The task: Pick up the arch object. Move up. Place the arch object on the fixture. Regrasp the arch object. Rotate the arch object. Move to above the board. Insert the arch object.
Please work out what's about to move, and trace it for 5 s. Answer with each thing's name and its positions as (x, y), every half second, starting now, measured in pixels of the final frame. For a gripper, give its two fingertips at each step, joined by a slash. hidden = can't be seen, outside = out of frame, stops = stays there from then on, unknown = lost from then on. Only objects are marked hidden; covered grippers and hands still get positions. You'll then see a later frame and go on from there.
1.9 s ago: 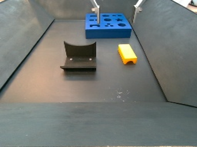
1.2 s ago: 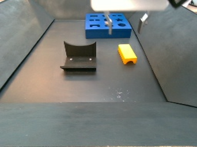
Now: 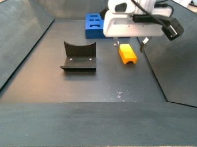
yellow arch block: (127, 54) (127, 54) (129, 54) (128, 53) (128, 52) (129, 48) (130, 40) (132, 31) (134, 20) (133, 7) hidden
gripper: (119, 52)/(139, 51) (120, 57)/(140, 57) (125, 58)/(134, 58) (125, 57)/(134, 57) (125, 57)/(133, 57) (125, 52)/(134, 52) (126, 44)/(136, 44) (128, 35)/(138, 35) (130, 24)/(141, 24) (129, 10)/(140, 10) outside

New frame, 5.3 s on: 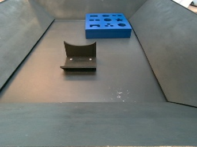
yellow arch block: hidden hidden hidden (109, 9) (104, 11) (98, 12) (95, 12) (93, 15) (93, 26) hidden hidden
gripper: outside outside (106, 7)/(119, 7) (102, 15)/(114, 15) (96, 18)/(109, 17) (92, 18)/(104, 18) (88, 19)/(101, 18) (86, 19)/(99, 19) (87, 33)/(98, 32) (86, 45)/(96, 44) (78, 54)/(97, 54)

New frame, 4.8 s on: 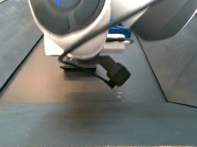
gripper: (84, 52)/(94, 52) (75, 50)/(98, 50) (73, 39)/(98, 38) (67, 24)/(94, 23) (64, 6)/(90, 4) (64, 6)/(90, 3) (64, 7)/(90, 4) (64, 6)/(91, 4) (64, 4)/(92, 3) (64, 4)/(92, 2) (67, 18)/(93, 15)

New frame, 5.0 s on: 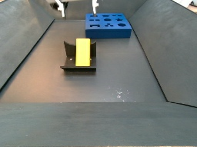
yellow arch block: (83, 52) (83, 52) (83, 52) (82, 52) (86, 48) (96, 37) (110, 23) (128, 10) (139, 4) (136, 7) (135, 9)
gripper: (67, 18)/(93, 15) (69, 32)/(93, 30) (70, 43)/(93, 41) (70, 50)/(92, 48) (80, 46)/(90, 45) (90, 33)/(101, 32) (103, 19)/(115, 18) (119, 3)/(133, 2) outside outside outside

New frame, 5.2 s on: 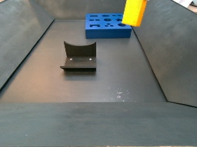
yellow arch block: (135, 9) (136, 9) (138, 9) (138, 9) (138, 9) (138, 8) (138, 9) (138, 10) (138, 12) (137, 18) (134, 29)
gripper: outside outside outside outside outside outside outside outside outside (142, 13)/(131, 12) (139, 25)/(128, 24)

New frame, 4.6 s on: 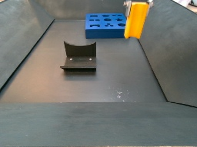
yellow arch block: (136, 20) (134, 31) (131, 40) (130, 48) (129, 50) stops
gripper: (142, 15)/(130, 15) (139, 27)/(128, 27) (136, 36)/(126, 36) (140, 43)/(118, 43) (142, 34)/(119, 33) (143, 29)/(121, 30) (141, 27)/(124, 32) (137, 26)/(128, 33) (133, 25)/(132, 34) (129, 25)/(137, 35) (126, 25)/(141, 34)

